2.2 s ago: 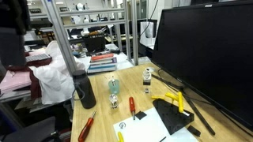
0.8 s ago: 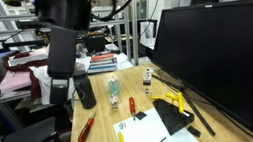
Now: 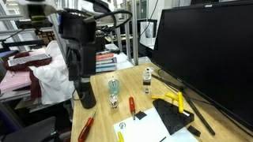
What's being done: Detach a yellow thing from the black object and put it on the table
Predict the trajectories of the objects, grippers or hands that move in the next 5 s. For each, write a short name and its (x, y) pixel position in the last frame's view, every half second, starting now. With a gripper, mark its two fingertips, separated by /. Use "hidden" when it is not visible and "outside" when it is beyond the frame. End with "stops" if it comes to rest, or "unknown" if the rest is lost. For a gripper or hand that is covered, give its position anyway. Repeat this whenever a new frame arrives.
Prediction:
gripper: (83, 91)/(73, 81) (106, 90)/(94, 81) (109, 89)/(97, 80) (113, 91)/(100, 81) (135, 87)/(118, 80) (143, 88)/(126, 81) (143, 90)/(127, 83) (153, 91)/(134, 84) (165, 91)/(146, 84) (165, 91)/(146, 84) (171, 96)/(150, 89)

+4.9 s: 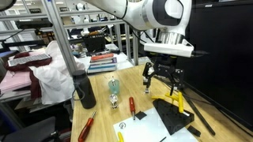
large yellow T-handle hex key: (181, 103) (181, 103) (181, 103) (181, 103) (181, 103) (181, 103) (181, 103) (181, 103) (182, 101) (183, 99) (184, 94)
gripper: (170, 95)/(149, 88) (179, 97)/(158, 90) (187, 97)/(165, 90) (192, 103)/(169, 95) (192, 107)/(170, 98) (193, 107)/(172, 99) (192, 113)/(170, 104) (186, 113)/(173, 108) (181, 112)/(176, 110) (184, 106)/(179, 105) (186, 101)/(182, 99)

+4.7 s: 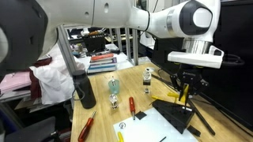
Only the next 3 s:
large yellow T-handle hex key: (185, 95) (182, 93) (157, 93) (122, 104) (104, 109) (101, 119) (105, 129)
gripper: (186, 103)/(181, 101) (185, 99)/(180, 98) (158, 99)/(153, 97) (121, 109)/(117, 106) (97, 117)/(94, 113) (97, 116)/(94, 111) (114, 120)/(104, 106)

